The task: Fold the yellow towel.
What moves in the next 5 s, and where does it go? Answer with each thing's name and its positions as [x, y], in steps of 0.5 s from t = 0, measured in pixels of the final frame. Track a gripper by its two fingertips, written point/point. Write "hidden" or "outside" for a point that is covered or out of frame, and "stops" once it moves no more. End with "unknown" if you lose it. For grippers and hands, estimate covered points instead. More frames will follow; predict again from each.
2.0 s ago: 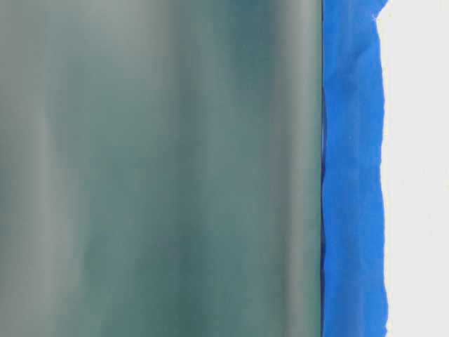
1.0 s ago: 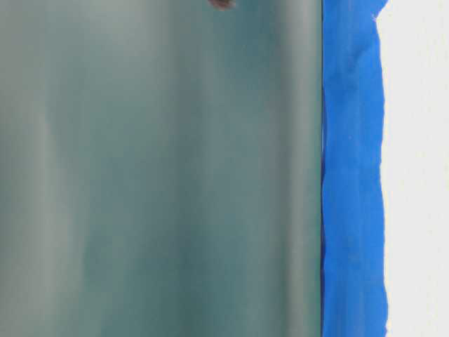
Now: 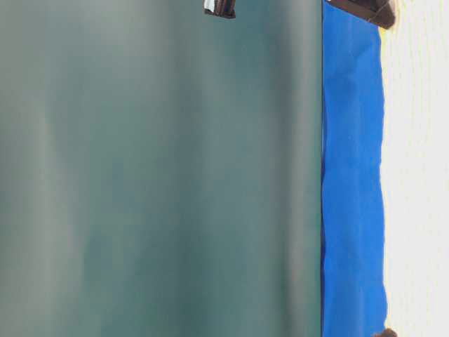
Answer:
yellow checked towel: [417, 168] [415, 168] [413, 167] [412, 165] [413, 164] [430, 167] [441, 152] [445, 140] [445, 140] [445, 140] [443, 146]
left gripper: [389, 329]/[395, 333] [381, 316]/[387, 321] outside outside outside outside outside outside outside outside outside

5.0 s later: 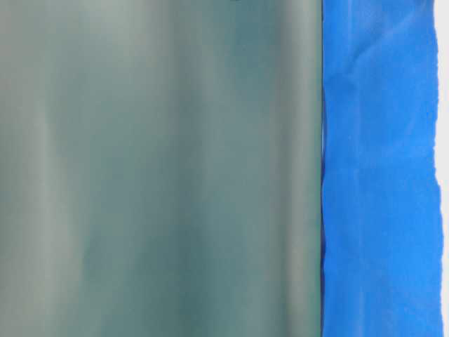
yellow checked towel: [443, 146] [442, 147] [399, 175] [361, 172] [357, 178] [365, 154] [370, 108] [364, 53] [368, 44] [384, 87] [398, 138]
right gripper: outside outside outside outside [277, 42]/[282, 37] [266, 82]/[270, 77] [257, 117]/[261, 112] [257, 102]/[261, 98] [263, 95]/[267, 91] [278, 135]/[281, 130] [284, 164]/[288, 160]
left gripper: outside outside outside outside outside outside [287, 74]/[303, 82] [295, 19]/[312, 28] outside [394, 25]/[412, 31] [408, 88]/[431, 93]

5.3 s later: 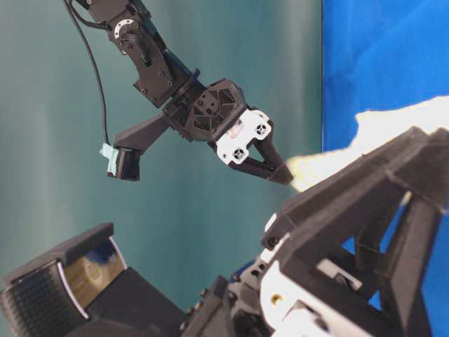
yellow checked towel: [407, 172] [407, 179] [407, 179] [407, 179] [407, 179] [407, 179] [406, 180] [399, 180] [392, 178] stops
right gripper: [288, 183]/[293, 179] [271, 151]/[276, 147] [241, 100]/[247, 95] [258, 90]/[265, 86] [313, 115]/[319, 110] [362, 134]/[366, 129] [360, 134]/[364, 129] [342, 135]/[347, 130] [326, 134]/[330, 129] [330, 122]/[336, 117] [336, 109]/[343, 103]
left gripper: [418, 130]/[443, 133] [327, 182]/[345, 192] [251, 236]/[261, 243] [266, 249]/[274, 255] [310, 228]/[317, 232] [355, 212]/[361, 216] [359, 211]/[365, 214] [344, 210]/[350, 213] [330, 209]/[336, 212] [343, 218]/[350, 223] [358, 228]/[367, 235]

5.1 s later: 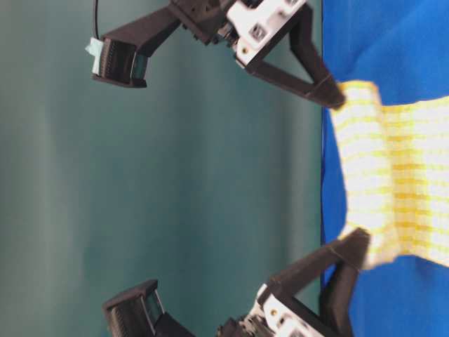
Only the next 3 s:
yellow checked towel: [394, 176] [425, 173] [434, 177] stops
right gripper: [337, 107]/[344, 102] [399, 91]/[406, 83] [445, 94]/[448, 84] [447, 94]/[448, 75] [406, 87]/[413, 60] [281, 29]/[288, 22] outside
left gripper: [360, 230]/[369, 236] [420, 251]/[430, 261] [447, 265]/[448, 278] [447, 272]/[448, 297] [443, 265]/[448, 326] outside outside

